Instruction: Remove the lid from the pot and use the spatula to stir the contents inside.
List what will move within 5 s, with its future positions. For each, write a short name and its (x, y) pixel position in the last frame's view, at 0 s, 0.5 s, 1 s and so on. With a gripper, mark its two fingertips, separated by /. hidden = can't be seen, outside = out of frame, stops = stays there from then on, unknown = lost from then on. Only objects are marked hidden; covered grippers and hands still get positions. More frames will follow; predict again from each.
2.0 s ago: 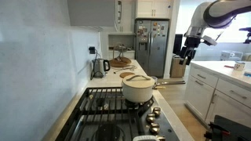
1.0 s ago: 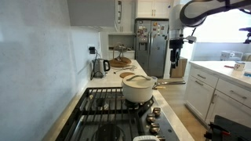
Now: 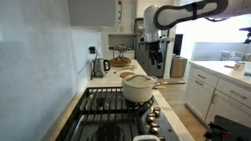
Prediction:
cream pot lid with metal handle: (138, 81) (138, 81) (138, 81) (138, 81) (138, 81) (138, 81) (139, 81) (139, 81) (137, 79) (134, 80) (131, 83)
gripper: (153, 65)/(158, 69) (143, 70)/(149, 74) (140, 72)/(146, 75) (140, 73)/(146, 77) (139, 76)/(145, 79) (139, 76)/(144, 80) (139, 78)/(141, 80) (139, 78)/(141, 79) (137, 76)/(139, 78) (133, 74)/(135, 75) (130, 77)/(132, 78)

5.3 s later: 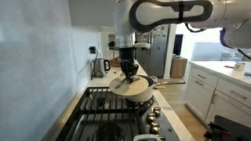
cream pot lid with metal handle: (129, 85) (126, 91) (124, 96) (123, 102) (120, 108) (112, 111) (105, 112) (105, 113) (105, 114) (106, 115) (106, 116)
gripper: (128, 81)/(130, 83) (125, 86)/(128, 87) (122, 91)/(126, 92) (121, 97)/(125, 98) (118, 103)/(123, 104) (109, 106)/(113, 107) (104, 106)/(108, 108) (105, 107)/(108, 109) (105, 109)/(109, 110) stops

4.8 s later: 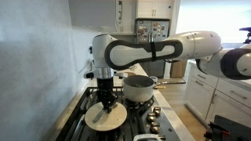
gripper: (106, 110)/(109, 112) (106, 110)/(109, 112) (102, 106)/(112, 111) (105, 93)/(116, 99) (113, 75)/(122, 80) (124, 66)/(130, 70) (137, 57)/(141, 59) (146, 51)/(147, 52) (151, 49)/(151, 49) (150, 50)/(151, 50) (151, 53)/(150, 53)

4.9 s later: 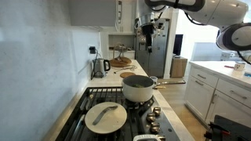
gripper: (150, 53)/(150, 53) (155, 53)/(154, 53) (153, 56)/(153, 56) (149, 60)/(147, 61) (161, 61)/(159, 61) (164, 62)/(163, 62) (164, 65)/(162, 66) (168, 68)/(167, 68) (174, 72)/(177, 72) (175, 78)/(179, 79) (171, 84)/(176, 87)

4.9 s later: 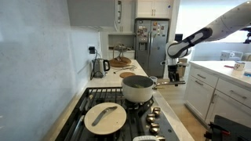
gripper: (171, 83)/(176, 86) (169, 85)/(174, 89) (169, 87)/(175, 90) (168, 87)/(173, 91) (166, 87)/(172, 92) (165, 87)/(170, 92) (163, 86)/(168, 91) (161, 83)/(166, 88) (160, 83)/(165, 87) (158, 84)/(162, 88) (157, 85)/(161, 90)

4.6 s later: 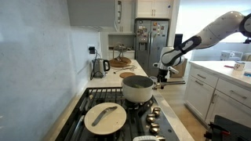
wooden spatula: (148, 87) (148, 87) (148, 87) (147, 87) (146, 85) (147, 84) (148, 83) (150, 81) (152, 76) (154, 68) (156, 60)
gripper: (158, 84)/(162, 89) (157, 85)/(161, 90) (158, 86)/(160, 89) (157, 85)/(160, 89) (158, 85)/(160, 88) (160, 85)/(161, 86) (162, 86)/(163, 87) (163, 83)/(165, 84) (167, 76)/(168, 77) (169, 68)/(170, 70) (173, 59)/(174, 60)

